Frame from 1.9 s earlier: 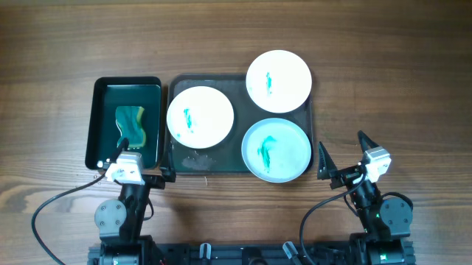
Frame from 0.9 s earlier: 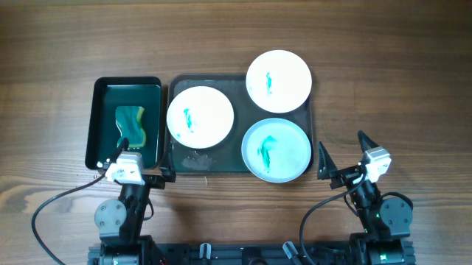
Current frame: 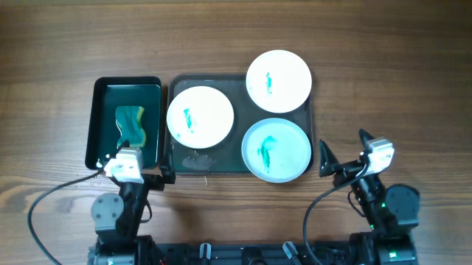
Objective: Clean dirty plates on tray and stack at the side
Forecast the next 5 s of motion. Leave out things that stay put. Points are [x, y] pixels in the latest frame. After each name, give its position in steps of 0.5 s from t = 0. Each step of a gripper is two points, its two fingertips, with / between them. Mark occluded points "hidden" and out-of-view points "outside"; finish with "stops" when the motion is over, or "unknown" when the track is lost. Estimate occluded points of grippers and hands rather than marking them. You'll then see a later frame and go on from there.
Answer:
green and yellow sponge: [131, 127] [131, 127] [131, 127] [131, 127] [131, 127] [131, 127] [131, 128] [132, 130] [149, 122] [182, 112] [195, 121]
robot's left gripper: [128, 141]/[167, 144] [116, 119]/[157, 118] [127, 96]/[164, 89] [125, 97]/[162, 89] [108, 101]/[147, 90] [105, 113]/[140, 99] [118, 124]/[138, 118] [133, 129]/[133, 129] [138, 106]/[138, 106] [189, 109]/[189, 109] [199, 119]/[199, 119]
robot's right gripper: [321, 140]/[359, 129] [328, 108]/[369, 100] [300, 90]/[330, 87] [234, 97]/[245, 98] [231, 111]/[238, 111] [229, 118]/[229, 118] [229, 118]/[229, 118] [229, 118]/[229, 118] [230, 118]/[230, 118] [235, 118]/[235, 118] [235, 119]/[235, 119]

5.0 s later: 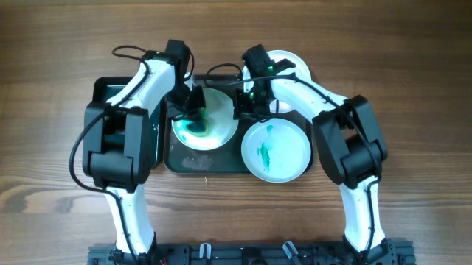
green and yellow sponge: [195, 121] [189, 120] [192, 120] [199, 120] [207, 118] [223, 117] [201, 113] [193, 113] [185, 112] [168, 96] [149, 93]
white plate: [205, 119] [202, 115] [204, 114] [208, 114] [209, 113] [209, 113] [205, 113] [206, 113] [207, 113] [213, 111] [218, 106]
robot's left gripper: [201, 121]/[201, 121] [204, 120]/[204, 120] [184, 117]/[184, 117] [201, 118]/[201, 118] [197, 112]/[198, 112] [236, 112]/[236, 112] [187, 113]/[187, 113] [216, 111]/[216, 111] [184, 109]/[184, 109] [167, 90]/[167, 90] [147, 88]/[147, 88]
robot's right gripper: [234, 119]/[235, 119] [231, 117]/[231, 117] [231, 118]/[231, 118] [239, 118]/[239, 118] [239, 118]/[239, 118] [241, 116]/[242, 116] [237, 118]/[237, 118] [238, 118]/[238, 118] [238, 118]/[238, 118] [244, 107]/[244, 107] [245, 102]/[245, 102]

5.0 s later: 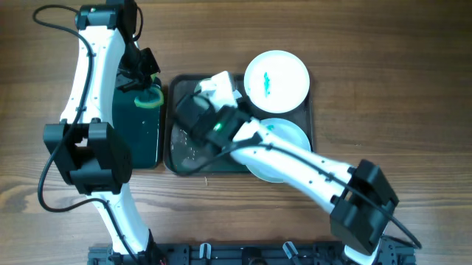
green and yellow sponge: [149, 93] [149, 93] [149, 93] [168, 91] [176, 92] stops
white plate: [218, 106] [219, 105] [219, 106] [298, 69] [350, 110] [350, 117] stops
light blue plate: [276, 150] [276, 150] [276, 150] [276, 150] [276, 150] [276, 150] [276, 150] [276, 150] [276, 150] [262, 150] [240, 139]
robot's left gripper: [147, 88]/[147, 88] [147, 88]/[147, 88] [148, 88]/[148, 88] [168, 84]/[168, 84] [175, 85]/[175, 85] stops
robot's right gripper: [245, 103]/[245, 103] [236, 95]/[236, 95] [243, 105]/[243, 105] [337, 74]/[337, 74] [383, 122]/[383, 123] [380, 134]/[384, 137] [331, 128]/[339, 132] [304, 149]/[312, 151] [305, 150]/[309, 151] [293, 148]/[294, 148] [250, 128]/[250, 128]

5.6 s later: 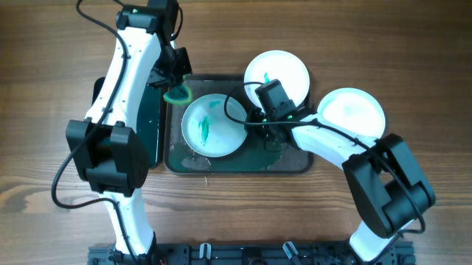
green and yellow sponge: [178, 92] [190, 105] [202, 117] [213, 126] [212, 120] [197, 124] [217, 123] [211, 136] [209, 141] [210, 139] [221, 138]
robot's left gripper: [178, 84]/[178, 84] [181, 95]/[182, 95] [207, 121]/[207, 121] [231, 122]/[231, 122] [201, 117]/[201, 117] [202, 125]/[202, 125] [209, 111]/[209, 111] [194, 137]/[194, 137] [225, 126]/[225, 126] [184, 123]/[184, 123] [222, 136]/[222, 136]
robot's right gripper: [245, 125]/[250, 127] [243, 124]/[243, 124] [243, 124]/[243, 124] [244, 125]/[244, 125] [242, 125]/[242, 125] stops

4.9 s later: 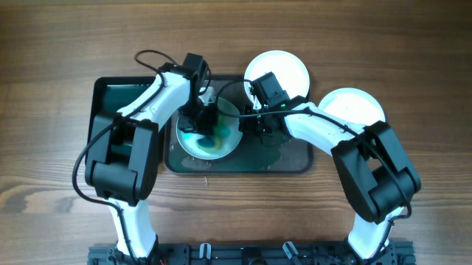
green and yellow sponge: [211, 138] [228, 126] [219, 118] [200, 128] [187, 133] [182, 120] [177, 107] [174, 100] [174, 99] [174, 99] [180, 99]
light blue plate: [209, 128] [209, 125] [208, 124] [205, 130] [204, 133] [209, 130] [214, 127] [223, 119] [235, 104] [247, 90] [289, 91]
robot's left gripper: [211, 135]/[211, 135] [233, 124]/[233, 124] [215, 112]/[215, 112] [182, 130]/[182, 130] [193, 117]/[193, 117] [171, 96]/[172, 96] [171, 95]/[171, 95] [171, 95]/[172, 95] [172, 93]/[172, 93] [172, 93]/[172, 93] [181, 94]/[181, 94]
robot's right gripper: [240, 127]/[241, 128] [240, 127]/[240, 127] [240, 126]/[240, 126] [235, 129]/[235, 129] [236, 128]/[237, 128] [238, 126]/[241, 127] [236, 130]/[236, 130] [269, 108]/[269, 108] [275, 99]/[275, 99] [266, 92]/[266, 92] [295, 96]/[295, 96]

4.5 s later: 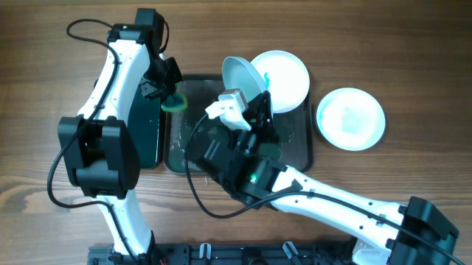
green and yellow sponge: [174, 99] [180, 99] [186, 99] stops
light blue plate: [247, 90] [289, 91] [334, 102] [351, 114] stops
white plate: [277, 82] [277, 82] [277, 82] [277, 82] [277, 82] [277, 82] [273, 83] [263, 91] [248, 104] [236, 115] [230, 113]
robot's left gripper: [172, 93]/[172, 93] [181, 94]/[181, 94] [183, 93]/[183, 93] [188, 92]/[189, 92] stops
robot's right gripper: [266, 92]/[266, 92] [295, 96]/[295, 96] [395, 111]/[395, 111] [375, 124]/[386, 131] [314, 69]/[329, 73] [302, 82]/[311, 83] [305, 82]/[308, 83] [305, 84]/[305, 84] [283, 110]/[283, 110] [264, 115]/[272, 116] [258, 116]/[259, 117]

